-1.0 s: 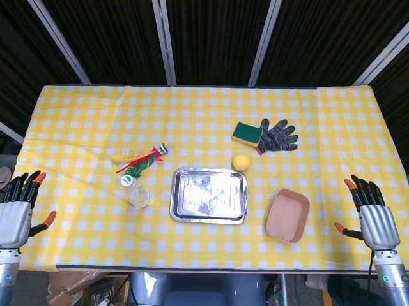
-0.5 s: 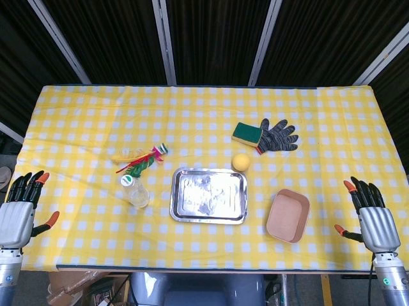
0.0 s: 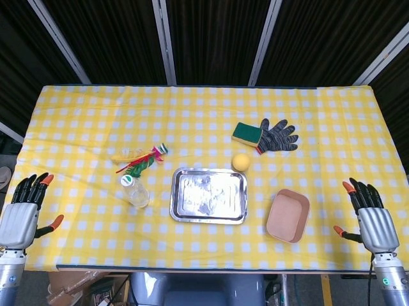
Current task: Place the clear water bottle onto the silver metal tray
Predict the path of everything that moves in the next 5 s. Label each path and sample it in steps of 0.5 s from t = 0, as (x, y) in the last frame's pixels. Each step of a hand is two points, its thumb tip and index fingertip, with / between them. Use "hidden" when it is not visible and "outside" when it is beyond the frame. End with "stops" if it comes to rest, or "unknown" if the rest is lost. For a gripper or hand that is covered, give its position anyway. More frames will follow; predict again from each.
left robot hand: (63, 215)/(53, 175) (100, 220)/(93, 177) (127, 212)/(120, 172) (144, 210)/(140, 176) (145, 201)/(146, 183) (150, 198)/(153, 178) (155, 203)/(162, 176) (139, 200)/(143, 179) (148, 200)/(153, 181) (149, 199)/(154, 177) (147, 200)/(151, 181)

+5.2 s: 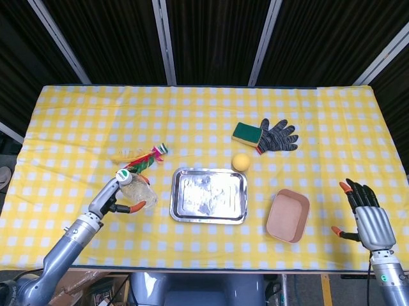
clear water bottle: (137, 189) (183, 199) (166, 194) (144, 186) (133, 178) (137, 177) (183, 180) (202, 186) (208, 192) stops
left robot hand: (146, 201)/(150, 184) (189, 211)/(194, 191) (174, 205)/(178, 186) (153, 198)/(157, 179) (143, 189)/(146, 170) (147, 188)/(149, 169) (191, 191)/(189, 171) (209, 195)/(207, 173) (215, 207)/(213, 174) (192, 221)/(191, 175) (114, 216)/(107, 172)

